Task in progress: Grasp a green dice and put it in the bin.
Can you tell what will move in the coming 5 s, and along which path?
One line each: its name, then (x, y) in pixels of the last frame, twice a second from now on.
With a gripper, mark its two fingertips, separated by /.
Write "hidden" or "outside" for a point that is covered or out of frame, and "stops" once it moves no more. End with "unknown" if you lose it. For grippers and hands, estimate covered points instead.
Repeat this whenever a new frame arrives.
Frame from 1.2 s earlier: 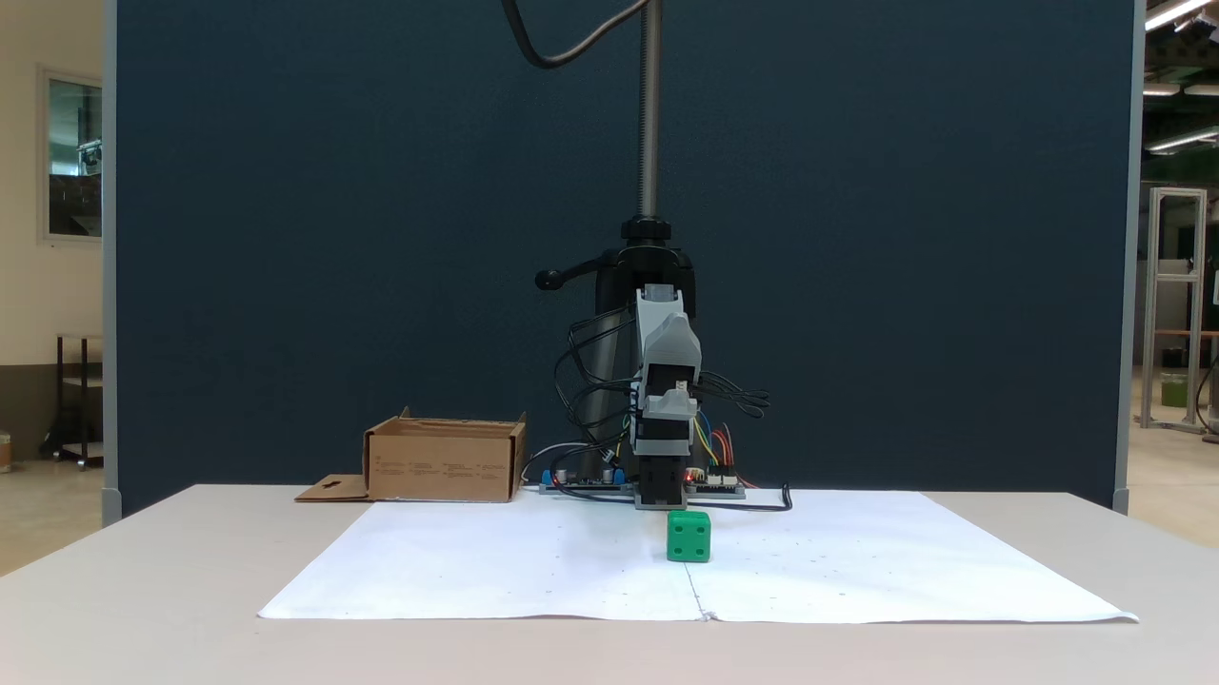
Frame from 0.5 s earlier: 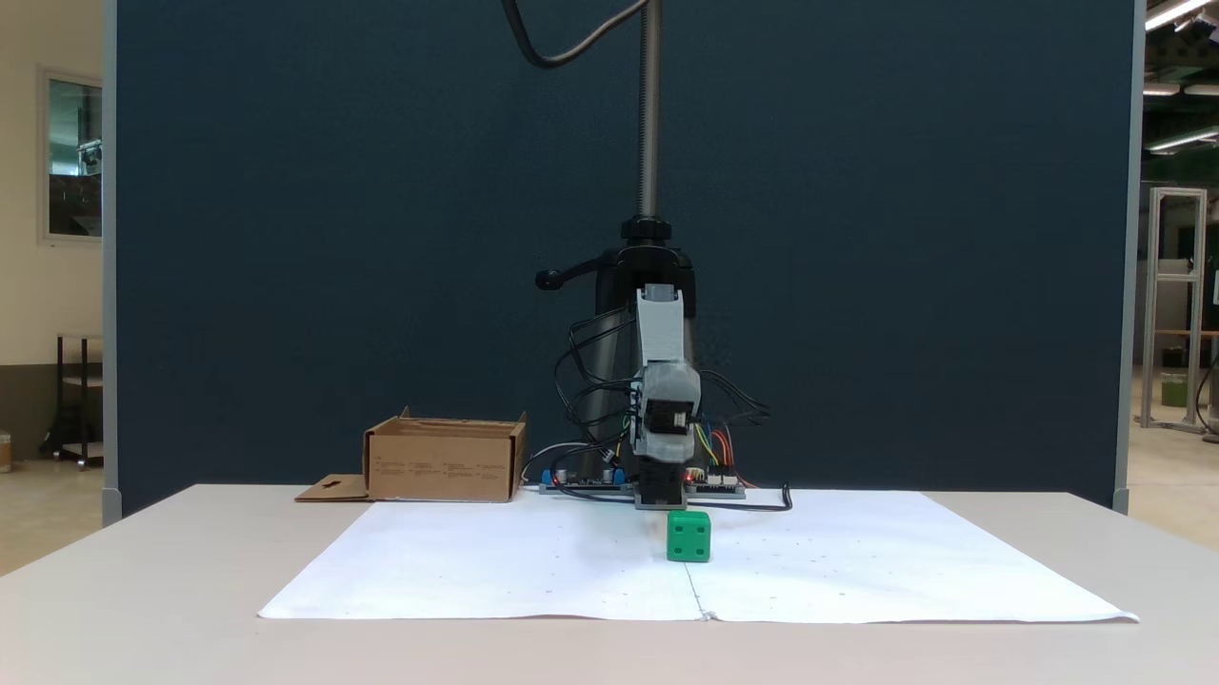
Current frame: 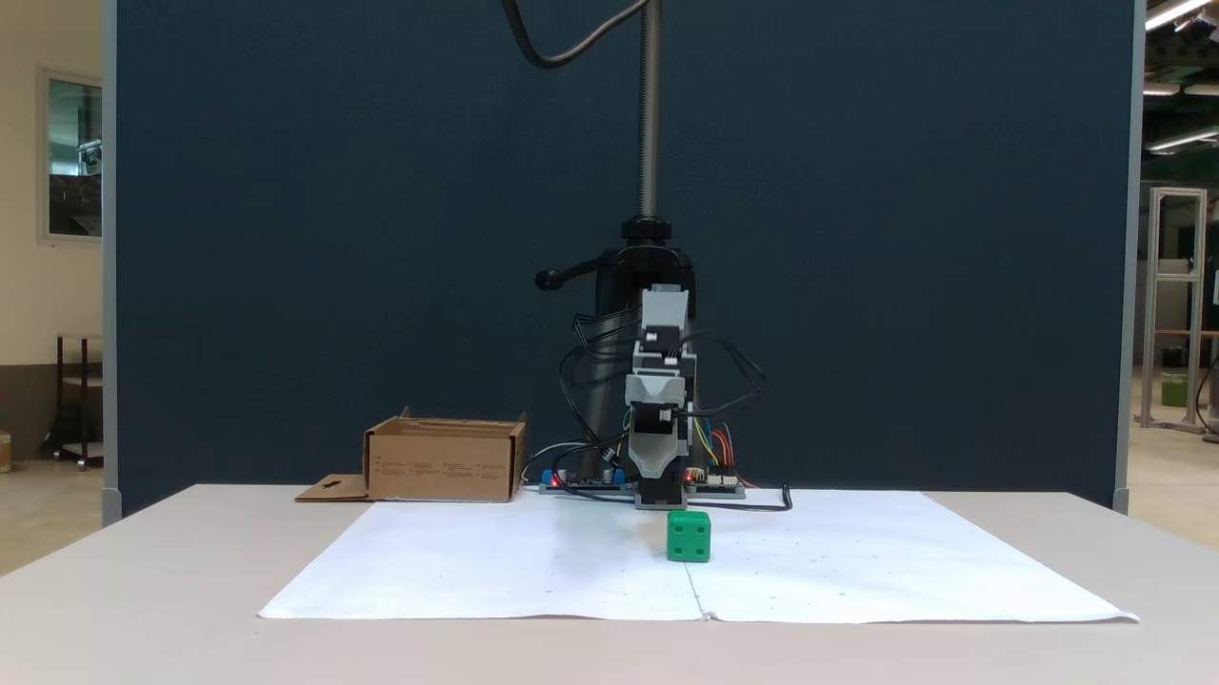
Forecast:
gripper: (650, 292)/(653, 358) (687, 273)/(686, 337) (697, 363)/(683, 402) (730, 420)/(705, 446) (737, 444)/(711, 468) (742, 487)/(715, 506) (741, 522)/(713, 534) (733, 545)/(707, 554) (731, 548)/(707, 556) (731, 564)/(709, 568) (728, 568)/(708, 572)

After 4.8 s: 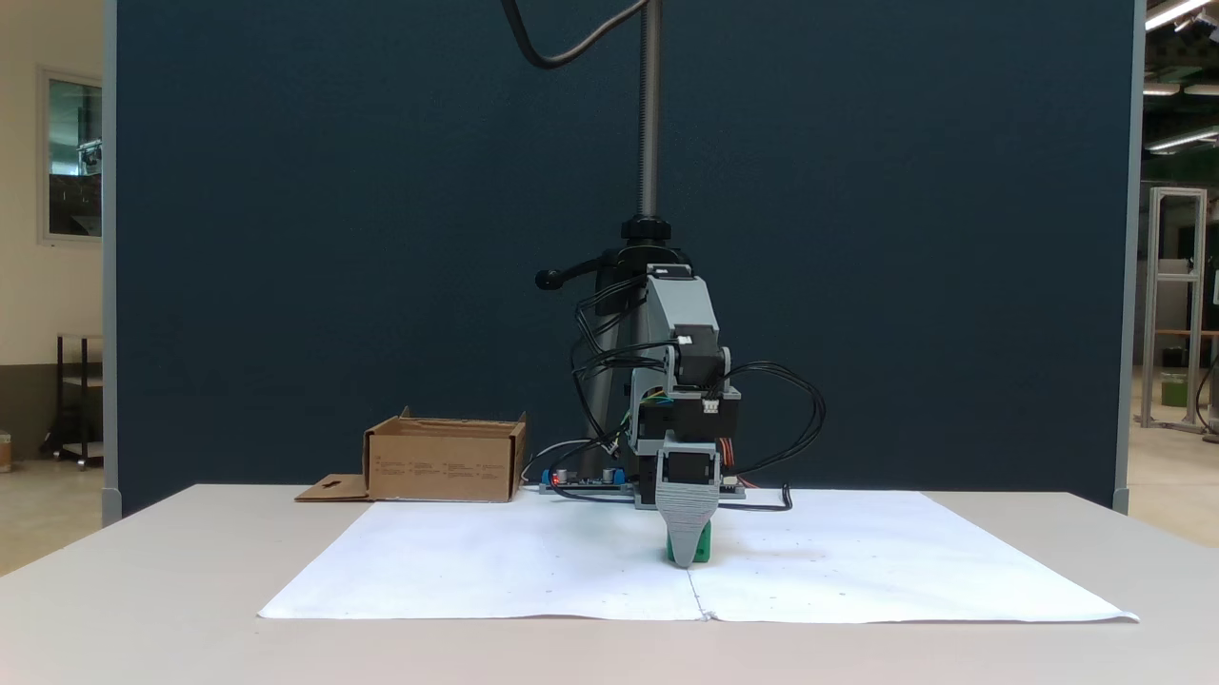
green dice: (689, 537) (689, 537) (689, 537) (575, 421) (502, 381) (455, 390) hidden hidden hidden hidden hidden
gripper: (728, 563)/(708, 568) (727, 569)/(707, 573) (721, 570)/(708, 573) (577, 381)/(579, 406) (368, 247)/(377, 274) (388, 331)/(399, 350) (379, 342)/(399, 376) (353, 206)/(367, 256) (474, 130)/(481, 201) (612, 248)/(612, 318) (679, 351)/(675, 416)

